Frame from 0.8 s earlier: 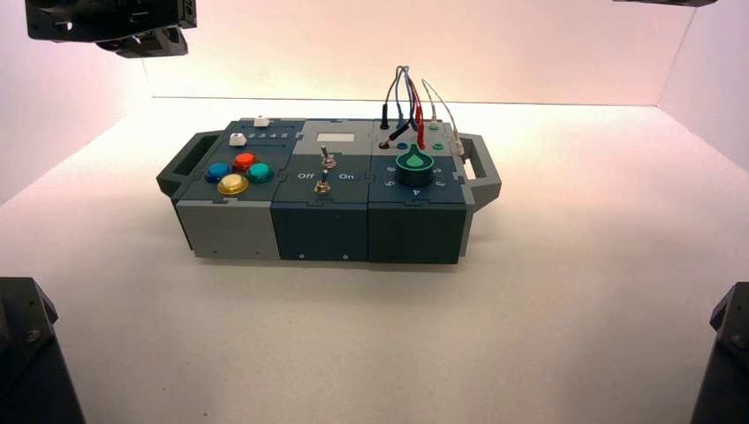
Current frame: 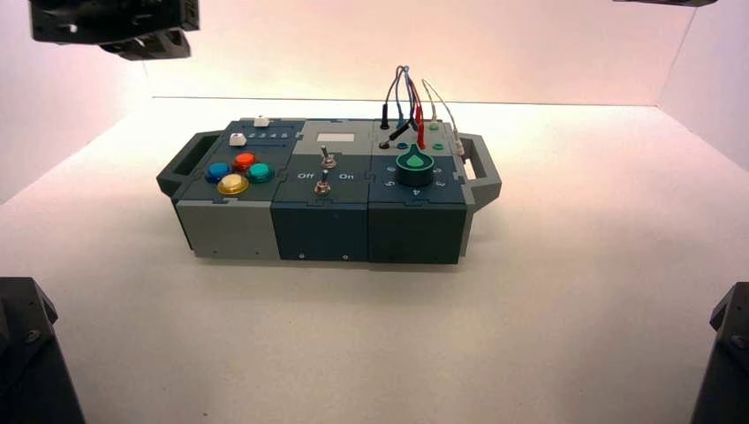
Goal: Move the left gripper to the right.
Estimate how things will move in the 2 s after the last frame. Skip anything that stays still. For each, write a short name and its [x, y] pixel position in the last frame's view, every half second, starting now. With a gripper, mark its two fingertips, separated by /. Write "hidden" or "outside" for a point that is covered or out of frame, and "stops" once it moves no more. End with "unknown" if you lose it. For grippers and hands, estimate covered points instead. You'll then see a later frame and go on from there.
left gripper: [180, 54]/[187, 53] [255, 61]/[263, 60] [356, 64]/[364, 64] [399, 68]/[407, 68] [399, 68]/[407, 68]

